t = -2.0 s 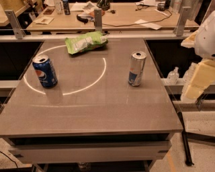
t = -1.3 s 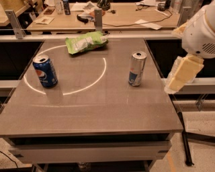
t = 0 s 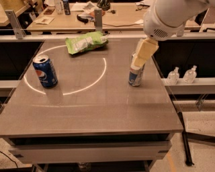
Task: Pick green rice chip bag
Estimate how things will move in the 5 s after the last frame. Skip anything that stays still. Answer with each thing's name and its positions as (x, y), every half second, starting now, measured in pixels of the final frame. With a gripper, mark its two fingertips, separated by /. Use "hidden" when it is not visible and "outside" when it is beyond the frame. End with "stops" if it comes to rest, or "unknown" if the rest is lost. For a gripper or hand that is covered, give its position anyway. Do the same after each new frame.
robot gripper: (135, 68)/(136, 60) (129, 63)/(130, 55) (124, 58)/(124, 50) (117, 54)/(118, 45) (109, 53)/(109, 41) (102, 52)/(102, 38) (96, 52)/(96, 38) (91, 54)/(91, 40) (90, 54)/(91, 40) (91, 52)/(91, 38) (93, 49)/(94, 36)

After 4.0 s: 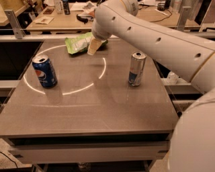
robot gripper: (90, 54)/(91, 40) (91, 52)/(91, 38) (93, 49)/(94, 36) (96, 48)/(95, 35) (96, 48)/(96, 35) (95, 48)/(95, 35) (93, 47)/(93, 34) (93, 48)/(93, 35) (91, 46)/(91, 34) (90, 51)/(90, 38) (88, 54)/(90, 40)

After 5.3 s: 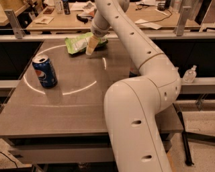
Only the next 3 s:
green rice chip bag: (86, 43) (86, 43) (86, 43) (83, 43) (82, 41) (81, 40) (80, 38)
robot gripper: (88, 54)/(90, 40) (88, 54)/(90, 40) (87, 52)/(89, 40) (90, 48)/(90, 42) (90, 44)/(90, 40) (89, 40)/(89, 37) (88, 36)/(88, 33)

